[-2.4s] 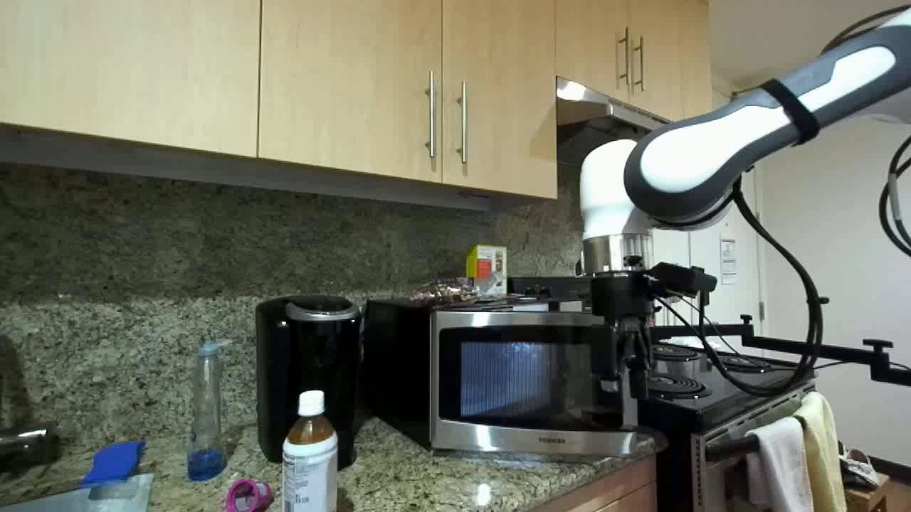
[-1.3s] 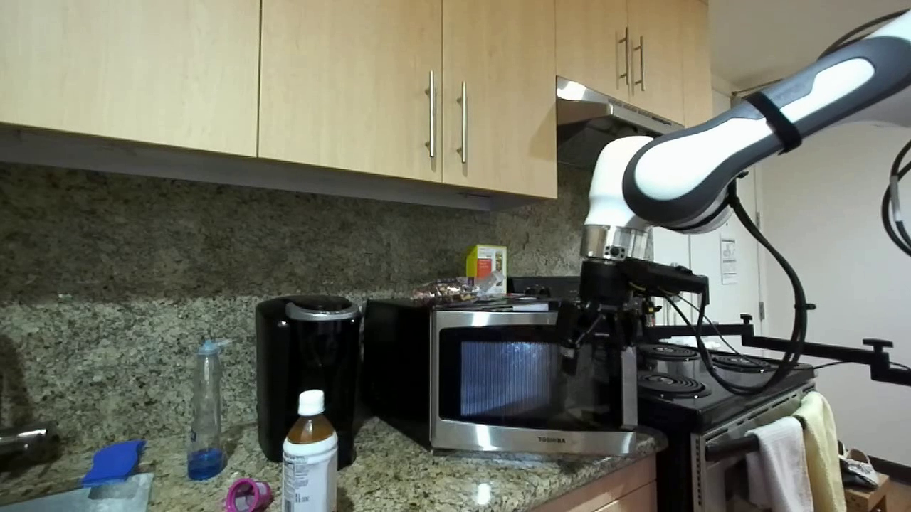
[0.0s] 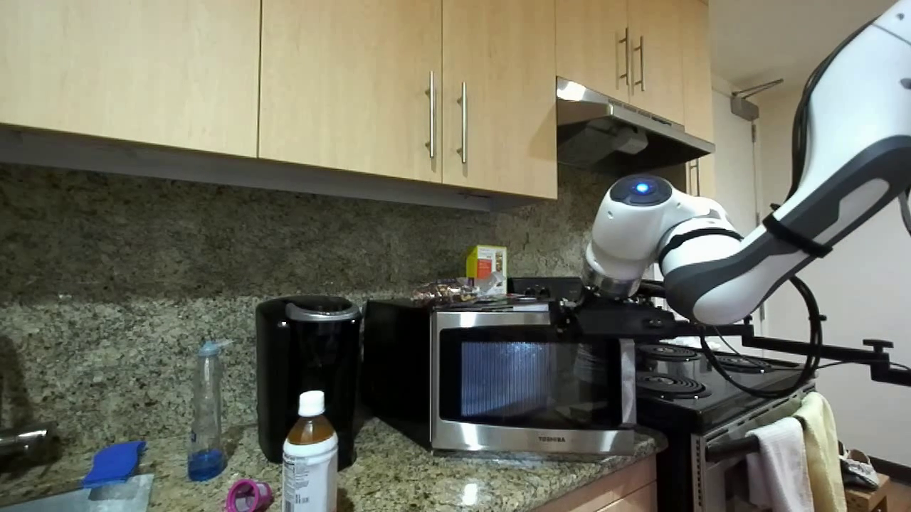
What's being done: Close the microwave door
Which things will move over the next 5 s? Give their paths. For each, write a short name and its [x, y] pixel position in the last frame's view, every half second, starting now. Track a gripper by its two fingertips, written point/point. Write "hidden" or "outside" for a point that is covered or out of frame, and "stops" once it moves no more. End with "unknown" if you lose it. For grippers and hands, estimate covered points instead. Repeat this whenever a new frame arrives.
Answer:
stainless steel microwave door: [531, 383] [522, 379] [514, 376] [508, 374] stops
gripper: [609, 336]/[563, 335] [595, 336]/[551, 335] [559, 337]/[521, 335] [553, 340]/[515, 338] [553, 339]/[514, 337] [541, 312]/[505, 312] [532, 318]/[497, 319] [532, 319]/[496, 318] [530, 320]/[495, 316] [530, 321]/[495, 317] [548, 313]/[513, 310]

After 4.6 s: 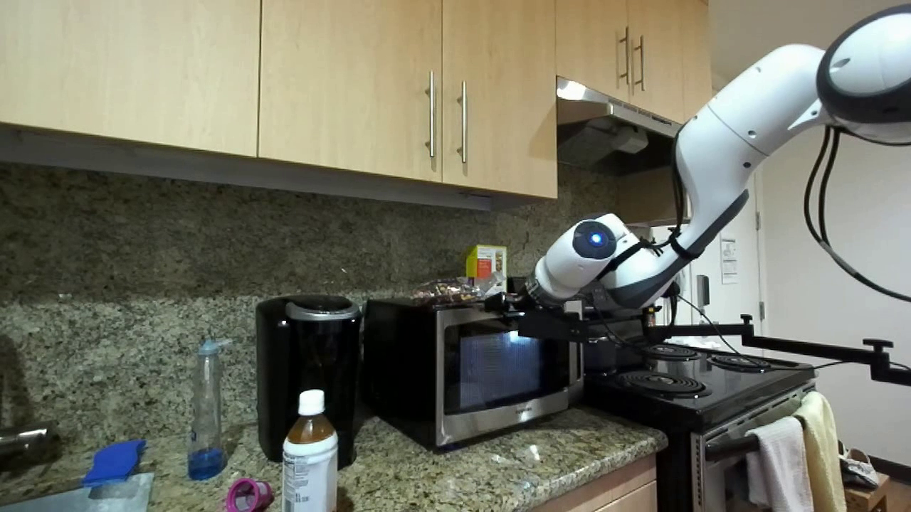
gripper: [531, 321]/[497, 317] [553, 312]/[517, 310] [567, 327]/[530, 324] [551, 322]/[516, 321] [546, 327]/[513, 324] [545, 328]/[511, 325] [555, 326]/[521, 325] [585, 326]/[550, 332] [579, 334]/[549, 346] [586, 326]/[556, 338] [594, 342]/[563, 357]

